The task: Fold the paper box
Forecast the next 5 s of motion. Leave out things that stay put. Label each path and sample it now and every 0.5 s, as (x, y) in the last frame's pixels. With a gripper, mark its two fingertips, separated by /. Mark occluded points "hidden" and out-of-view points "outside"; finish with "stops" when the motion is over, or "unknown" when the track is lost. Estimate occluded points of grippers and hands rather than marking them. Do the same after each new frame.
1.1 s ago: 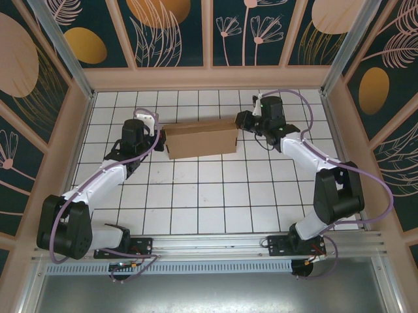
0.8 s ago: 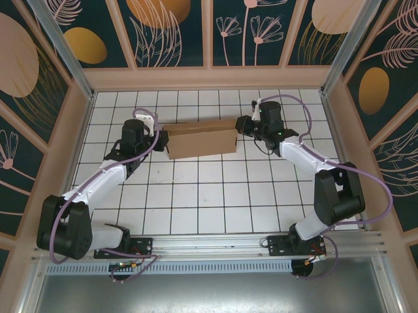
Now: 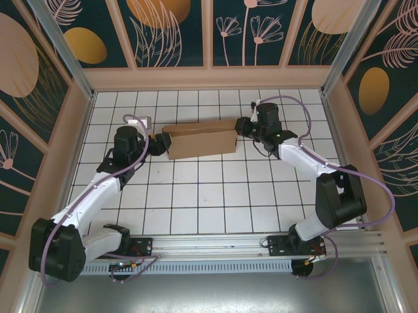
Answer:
robot's left gripper: (156, 136)/(168, 135) (148, 126)/(161, 124) (154, 125)/(164, 120) (157, 146)/(164, 142) (148, 141)/(156, 136) (154, 115)/(166, 110) (157, 116)/(167, 111) (159, 133)/(165, 129) (161, 138)/(165, 135) (165, 135)/(165, 135) (166, 148)/(166, 148)
robot's right gripper: (237, 124)/(239, 125) (237, 124)/(240, 125) (237, 125)/(240, 126) (237, 126)/(240, 127) (237, 126)/(240, 127) (237, 126)/(240, 126) (237, 126)/(240, 126) (237, 126)/(240, 126) (237, 126)/(239, 127) (239, 131)/(239, 131) (243, 145)/(243, 145)

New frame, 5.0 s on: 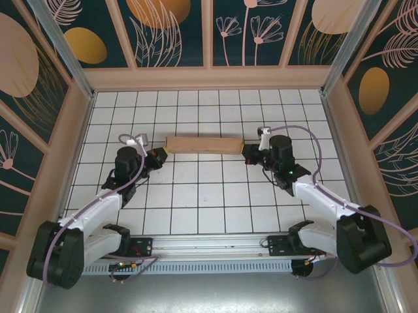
brown cardboard box: (204, 145) (206, 161) (206, 161) (207, 152) (209, 142) (208, 138) stops
robot's left gripper: (166, 149)/(166, 149) (160, 174)/(166, 170) (163, 163)/(170, 160) (172, 157)/(176, 155) (175, 143)/(180, 141) (169, 135)/(185, 128) (135, 132)/(157, 127) (122, 148)/(146, 147) (115, 144)/(138, 143) (114, 141)/(138, 139) (114, 141)/(138, 139)
robot's right gripper: (243, 146)/(243, 146) (242, 174)/(248, 175) (242, 169)/(250, 171) (241, 154)/(244, 156) (243, 148)/(246, 149) (241, 143)/(251, 147) (261, 117)/(282, 123) (263, 143)/(286, 142) (286, 151)/(308, 155) (282, 138)/(304, 141) (282, 138)/(304, 141)

